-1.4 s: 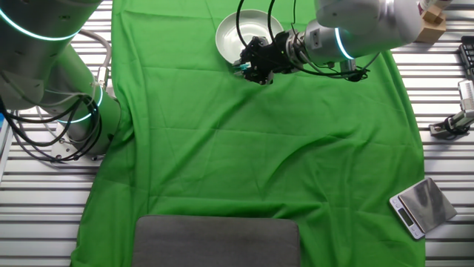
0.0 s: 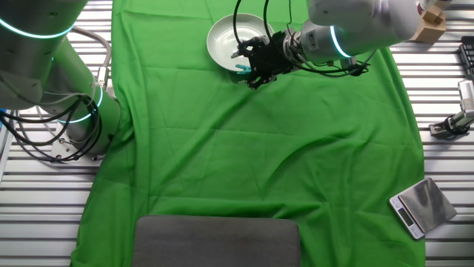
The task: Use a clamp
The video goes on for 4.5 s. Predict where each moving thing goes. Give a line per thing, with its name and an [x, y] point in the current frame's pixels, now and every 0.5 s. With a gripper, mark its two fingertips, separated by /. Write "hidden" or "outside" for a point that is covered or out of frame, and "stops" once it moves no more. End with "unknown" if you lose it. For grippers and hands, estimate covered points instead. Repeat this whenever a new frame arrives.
gripper: [233, 60]/[240, 81] [241, 67]/[249, 88] [253, 79]/[260, 95] [262, 96]/[263, 97] [265, 98]/[265, 98] [265, 98]/[265, 98] [265, 98]/[265, 98] [266, 98]/[266, 98] [275, 102]/[275, 102] [289, 115]/[289, 115]

